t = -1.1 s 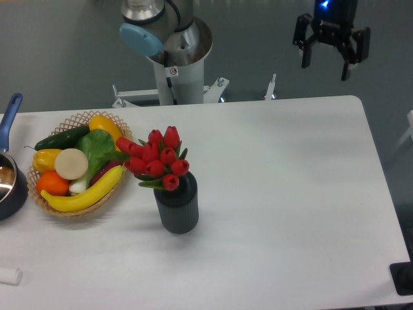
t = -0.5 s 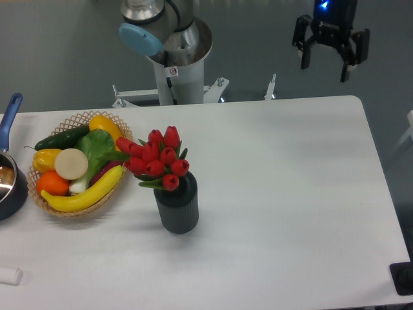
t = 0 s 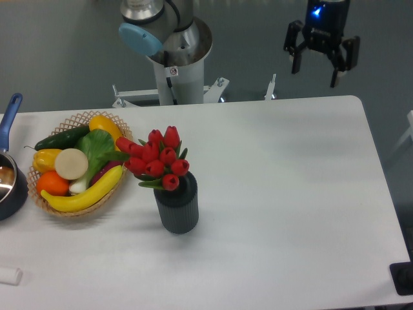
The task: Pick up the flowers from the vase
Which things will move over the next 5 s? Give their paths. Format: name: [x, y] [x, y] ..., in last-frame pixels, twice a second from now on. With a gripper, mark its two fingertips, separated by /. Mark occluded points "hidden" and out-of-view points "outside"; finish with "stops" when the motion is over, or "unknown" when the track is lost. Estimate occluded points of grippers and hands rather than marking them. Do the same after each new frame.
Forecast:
gripper: [331, 84]/[296, 72] [316, 95]/[279, 83] [287, 105]/[252, 91] [259, 125]/[227, 108] [228, 159]/[200, 137] [203, 181]/[179, 156] [187, 184]/[164, 158] [193, 185]/[168, 159] [191, 184]/[167, 157] [187, 181]/[163, 155] [172, 188]/[151, 160]

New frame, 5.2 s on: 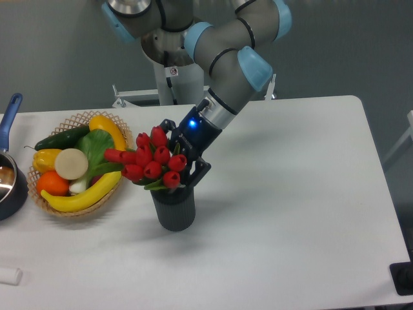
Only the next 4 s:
red tulip bouquet: [151, 165] [154, 164] [158, 161] [159, 150] [151, 133] [141, 113] [180, 98] [254, 112] [286, 129]
gripper: [168, 190]/[149, 164] [167, 187]/[154, 172] [174, 185]/[158, 169] [176, 176]/[157, 160] [165, 157]/[145, 140] [154, 140]/[132, 122] [183, 126]/[159, 111] [267, 131]/[240, 121] [298, 154]/[272, 145]

